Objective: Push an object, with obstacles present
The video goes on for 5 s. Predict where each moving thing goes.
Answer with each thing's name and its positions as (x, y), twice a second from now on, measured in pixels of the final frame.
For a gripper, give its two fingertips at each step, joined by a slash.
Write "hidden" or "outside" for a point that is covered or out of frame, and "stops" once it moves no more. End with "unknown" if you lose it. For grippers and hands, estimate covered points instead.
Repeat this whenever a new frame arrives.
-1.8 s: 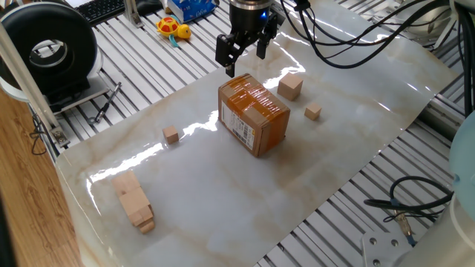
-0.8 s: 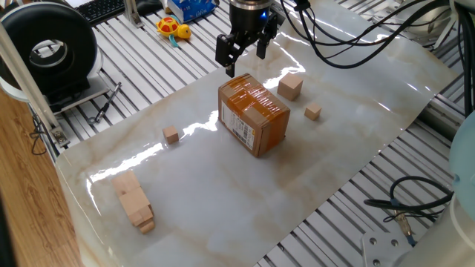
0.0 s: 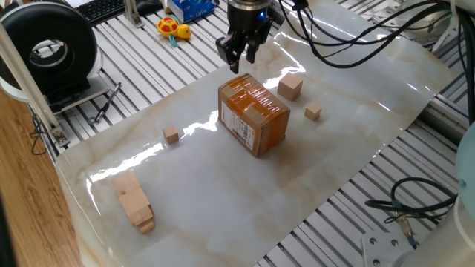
gripper: (241, 67)/(242, 66) (239, 65)/(239, 65) (236, 66)/(237, 66) (232, 68)/(233, 68) (229, 69)/(230, 69) (231, 68)/(231, 68) (226, 66)/(227, 66) (230, 66)/(230, 66) (231, 67)/(231, 67) (232, 68)/(233, 68) (246, 67)/(246, 66)

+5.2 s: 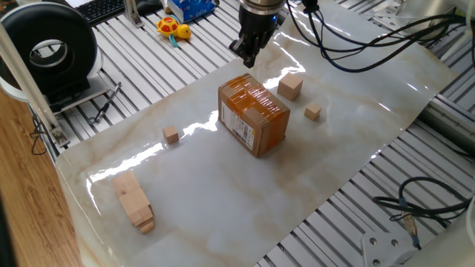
gripper: (247, 65)/(247, 65) (257, 59)/(257, 58) (276, 51)/(276, 50) (275, 50)/(275, 50) (289, 47)/(289, 47) (301, 46)/(301, 46) (300, 46)/(300, 45) (293, 45)/(294, 45) stops

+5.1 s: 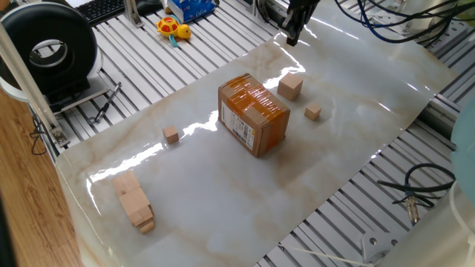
gripper: (290, 44)/(290, 44) (287, 46)/(287, 45) (281, 47)/(281, 47) (278, 48)/(278, 48) (289, 50)/(289, 50) (299, 55)/(299, 55) (299, 64)/(299, 64) (299, 73)/(300, 72) (300, 80)/(300, 79) stops

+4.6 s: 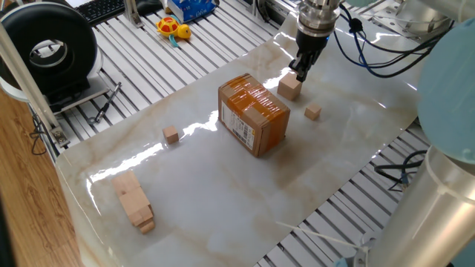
large wooden cube: (290, 87) (290, 87) (290, 87) (290, 87) (289, 86) (285, 85) (276, 83) (266, 81) (263, 80) stops
gripper: (300, 80)/(300, 80) (301, 81)/(301, 81) (301, 83)/(302, 82) (303, 85)/(304, 85) (303, 86)/(303, 86) (297, 86)/(298, 86) (289, 84)/(289, 83) (276, 83)/(277, 83) (274, 83)/(274, 82) stops

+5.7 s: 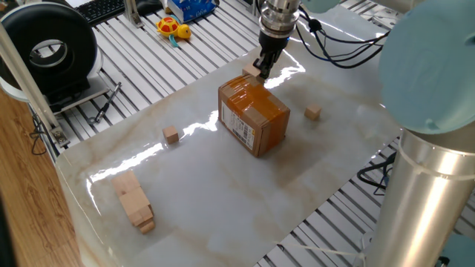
large wooden cube: (254, 75) (249, 73) (245, 71) (243, 70) (243, 70) (243, 70) (243, 70) (243, 70) (242, 70) (235, 73) (230, 77)
gripper: (263, 77)/(264, 77) (261, 76)/(261, 76) (256, 75)/(256, 74) (251, 74)/(252, 73) (263, 72)/(263, 71) (267, 67)/(268, 67) (263, 64)/(264, 64) (257, 62)/(258, 62) (253, 62)/(254, 62) (241, 65)/(241, 65) (234, 67)/(234, 66)

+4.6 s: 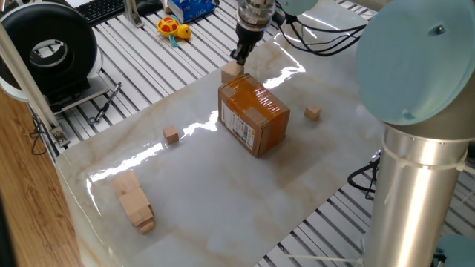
large wooden cube: (233, 74) (229, 77) (229, 77) (229, 77) (225, 79) (219, 83) (217, 84) (215, 85) (214, 86) (207, 90) (199, 95)
gripper: (240, 65)/(240, 65) (234, 67)/(234, 67) (237, 65)/(238, 65) (239, 67)/(240, 67) (237, 73)/(238, 73) (230, 77)/(230, 77) (227, 77)/(227, 77) (227, 75)/(227, 74) (229, 76)/(229, 75) (217, 82)/(217, 81) (206, 86)/(206, 85)

